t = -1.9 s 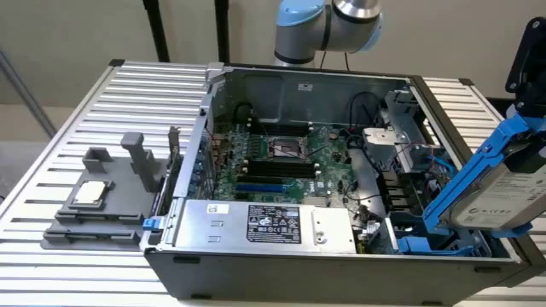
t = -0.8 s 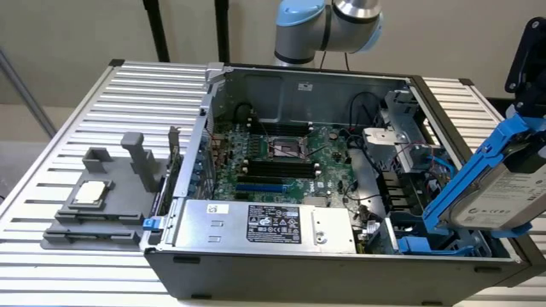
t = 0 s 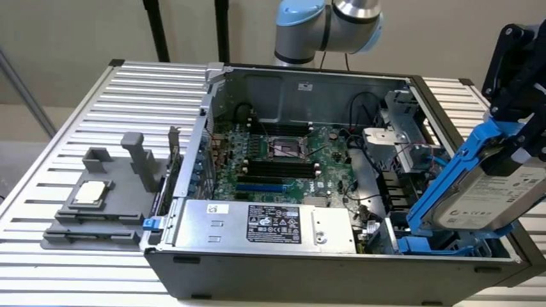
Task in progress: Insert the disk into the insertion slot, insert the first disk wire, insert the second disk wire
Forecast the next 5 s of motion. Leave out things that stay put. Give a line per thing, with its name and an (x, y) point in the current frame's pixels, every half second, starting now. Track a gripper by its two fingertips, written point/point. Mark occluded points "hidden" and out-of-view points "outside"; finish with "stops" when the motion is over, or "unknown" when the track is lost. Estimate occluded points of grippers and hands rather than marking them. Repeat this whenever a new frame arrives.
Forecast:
hard disk in blue caddy: (482, 183) (479, 183) (475, 183) (472, 183) (468, 183) (467, 184) stops
gripper: (481, 150)/(495, 169) (476, 153)/(489, 172) (475, 153)/(487, 172) (469, 152)/(481, 170) (465, 152)/(477, 170) (463, 154)/(474, 172) (462, 155)/(474, 172) (462, 154)/(472, 172) stops

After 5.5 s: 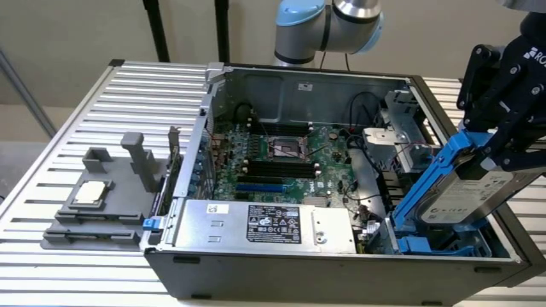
hard disk in blue caddy: (462, 184) (462, 186) (463, 189) (462, 190) (461, 190) (459, 191) (458, 191) stops
gripper: (457, 156)/(468, 173) (458, 158)/(469, 176) (459, 161)/(471, 179) (458, 162)/(469, 180) (457, 163)/(467, 181) (455, 163)/(465, 182) (452, 163)/(462, 182) (452, 164)/(461, 183) (452, 166)/(462, 185) stops

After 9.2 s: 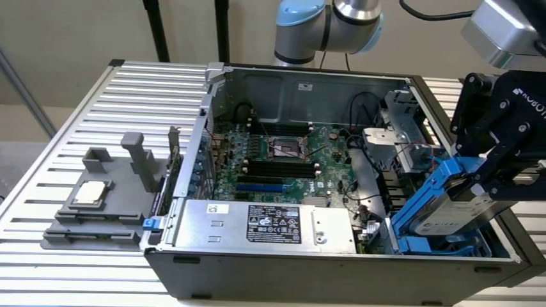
hard disk in blue caddy: (455, 201) (454, 202) (453, 202) (445, 212) (433, 229) (427, 235) stops
gripper: (450, 175)/(459, 194) (448, 177)/(457, 195) (446, 176)/(455, 194) (444, 176)/(454, 194) (442, 173)/(455, 198) (442, 174)/(454, 198) (442, 174)/(454, 198) (442, 174)/(454, 198) (442, 174)/(454, 198) (454, 175)/(467, 199) (468, 181)/(482, 205)

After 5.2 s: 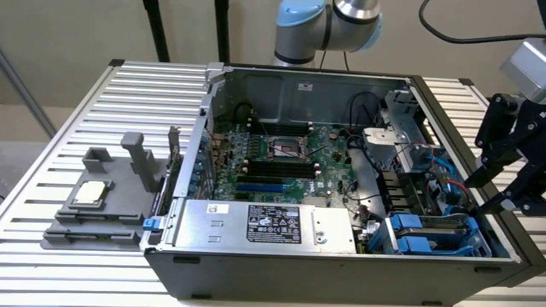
gripper: (472, 184)/(487, 208) (475, 190)/(489, 213) (468, 191)/(483, 214) (461, 191)/(475, 214) (454, 189)/(467, 210) (444, 182)/(463, 212) (439, 179)/(463, 217) (446, 191)/(471, 232) (447, 196)/(473, 237) (453, 196)/(479, 237) (457, 198)/(484, 238)

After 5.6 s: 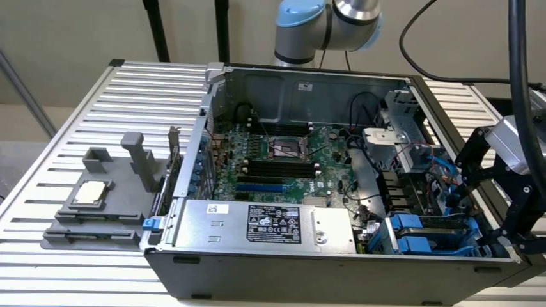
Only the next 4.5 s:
gripper: (456, 198)/(483, 239) (456, 201)/(479, 234) (455, 199)/(479, 232) (455, 198)/(478, 231) (454, 198)/(477, 229) (455, 200)/(474, 224) (458, 203)/(469, 219) (459, 206)/(466, 214) (459, 207)/(463, 211) (446, 205)/(449, 210)

